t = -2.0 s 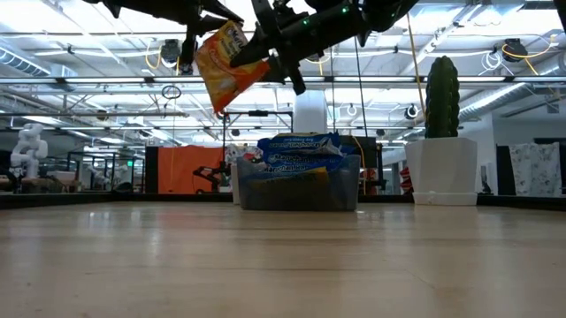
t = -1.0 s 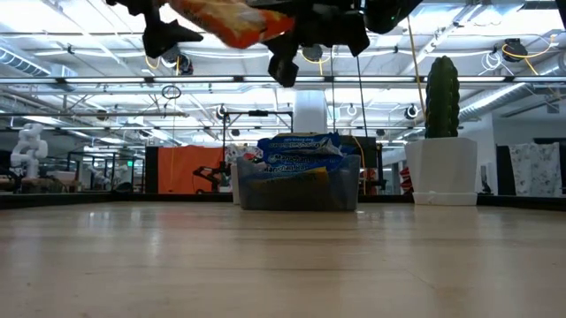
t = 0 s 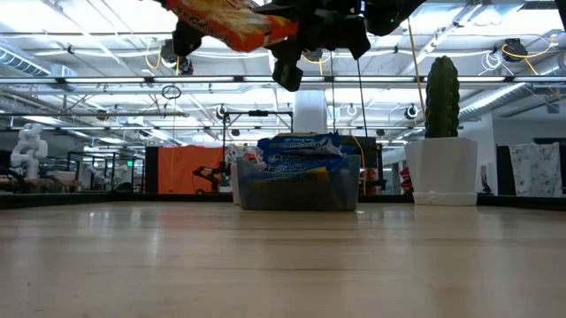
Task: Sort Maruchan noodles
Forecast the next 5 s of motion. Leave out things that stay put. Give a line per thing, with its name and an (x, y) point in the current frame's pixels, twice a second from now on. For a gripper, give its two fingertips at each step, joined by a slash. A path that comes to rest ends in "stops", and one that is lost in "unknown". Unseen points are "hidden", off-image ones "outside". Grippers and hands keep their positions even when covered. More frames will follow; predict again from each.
orange Maruchan noodle packet: (229, 21) (225, 30) (115, 9) hidden hidden hidden hidden hidden hidden hidden hidden
robot's left gripper: (241, 28)/outside (238, 29)/(239, 10) (188, 10)/outside outside outside outside outside outside outside outside (90, 8)/outside
robot's right gripper: (252, 17)/(249, 36) (248, 23)/(247, 42) outside/(257, 28) outside/(288, 28) outside/(295, 27) outside/(315, 31) outside/(322, 23) outside/(319, 25) outside/(318, 31) outside/(309, 28) outside

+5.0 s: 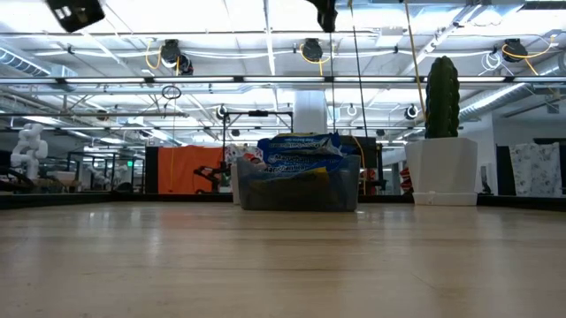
robot's left gripper: (96, 7)/outside outside outside (156, 25)/(156, 24) (172, 50)/(172, 49) (168, 83)/(168, 82) (160, 100)/(160, 100) (158, 112)/(158, 112) (162, 100)/(162, 100) (160, 95)/(160, 95) (162, 94)/(161, 94)
robot's right gripper: outside outside outside outside outside outside (381, 3)/(381, 3) (392, 54)/(392, 54) (398, 80)/(398, 80) (403, 81)/(403, 81) (409, 83)/(409, 83)

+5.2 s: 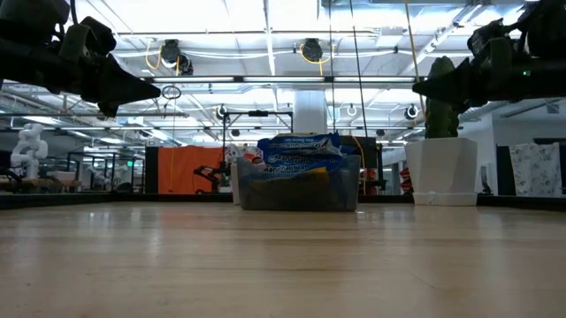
robot's left gripper: (162, 94)/(162, 94) (163, 93)/(163, 93) (162, 93)/(162, 93) (162, 90)/(162, 90) (162, 93)/(162, 93) (162, 90)/(162, 90) (148, 82)/(147, 82) (138, 74)/(138, 74) stops
robot's right gripper: (413, 91)/(413, 91) (420, 81)/(420, 81) (430, 82)/(430, 82) (433, 84)/(433, 84) (441, 77)/(441, 77) stops

